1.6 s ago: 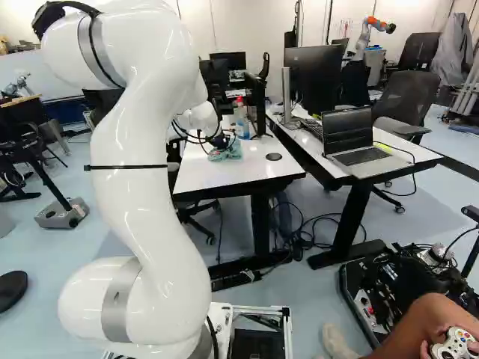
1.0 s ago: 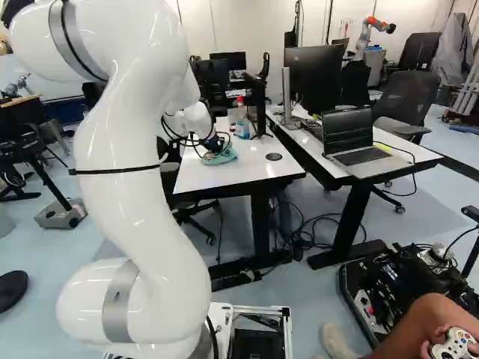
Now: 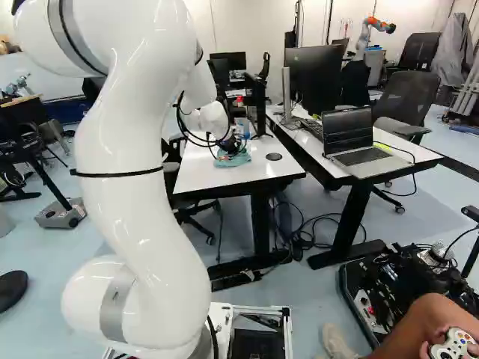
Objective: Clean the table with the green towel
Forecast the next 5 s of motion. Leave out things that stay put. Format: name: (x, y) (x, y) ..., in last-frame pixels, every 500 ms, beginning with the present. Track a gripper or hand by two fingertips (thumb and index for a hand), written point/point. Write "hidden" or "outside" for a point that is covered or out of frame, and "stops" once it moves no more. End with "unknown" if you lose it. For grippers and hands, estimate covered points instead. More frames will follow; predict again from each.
green towel: (233, 157) (236, 154) (239, 151) (231, 150) (224, 150) (220, 153) (222, 156) (231, 157) (239, 157) (237, 158) (232, 158)
black robot gripper: (237, 151)/(234, 154) (238, 148)/(235, 151) (239, 145)/(236, 148) (231, 143)/(228, 146) (223, 144)/(221, 147) (219, 148)/(216, 151) (224, 150)/(221, 153) (233, 150)/(230, 153) (241, 150)/(238, 153) (239, 150)/(236, 153) (233, 149)/(230, 152)

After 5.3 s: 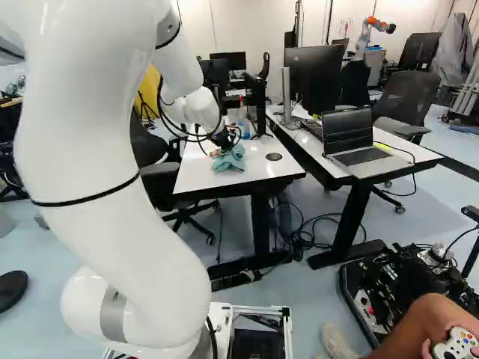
green towel: (229, 159) (224, 160) (222, 161) (229, 160) (241, 159) (252, 157) (262, 156) (268, 157) (269, 159) stops
black robot gripper: (230, 148)/(227, 151) (225, 149)/(222, 152) (224, 149)/(221, 152) (231, 148)/(228, 151) (243, 147)/(239, 150) (254, 145)/(251, 148) (264, 143)/(261, 146) (273, 131)/(271, 144) (283, 103)/(281, 141) (286, 96)/(284, 140) (286, 96)/(284, 140)
human hand on the left: (439, 357)/(427, 340) (437, 357)/(426, 341) (435, 357)/(424, 341) (435, 357)/(424, 339) (438, 357)/(426, 339) (436, 358)/(425, 342) (429, 358)/(419, 347) (431, 358)/(421, 344) (438, 357)/(427, 338) (441, 356)/(430, 335) (443, 351)/(425, 338)
human hand on the right: (471, 349)/(441, 331) (469, 349)/(439, 331) (468, 347)/(436, 330) (467, 344)/(435, 328) (469, 343)/(438, 329) (469, 344)/(436, 332) (463, 343)/(429, 337) (462, 336)/(432, 334) (464, 331)/(440, 327) (468, 329)/(444, 324) (470, 332)/(443, 326)

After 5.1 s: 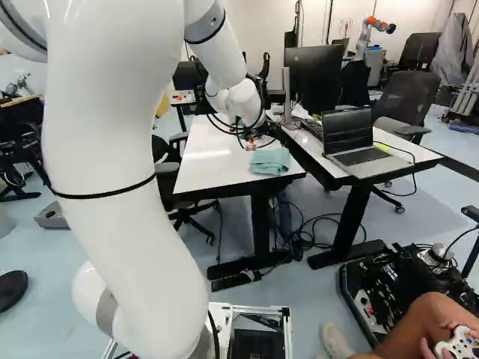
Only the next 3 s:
black robot gripper: (286, 96)/(284, 140) (280, 98)/(280, 143) (271, 102)/(275, 146) (258, 112)/(265, 151) (244, 125)/(254, 159) (235, 136)/(247, 166) (229, 144)/(242, 172)
human hand on the left: (443, 350)/(424, 339) (439, 352)/(421, 343) (438, 348)/(423, 342) (438, 346)/(423, 341) (436, 349)/(417, 342) (434, 351)/(414, 343) (434, 351)/(413, 343)
human hand on the right: (470, 333)/(442, 326) (465, 337)/(439, 329) (464, 337)/(441, 328) (465, 336)/(442, 327) (462, 337)/(439, 330) stops

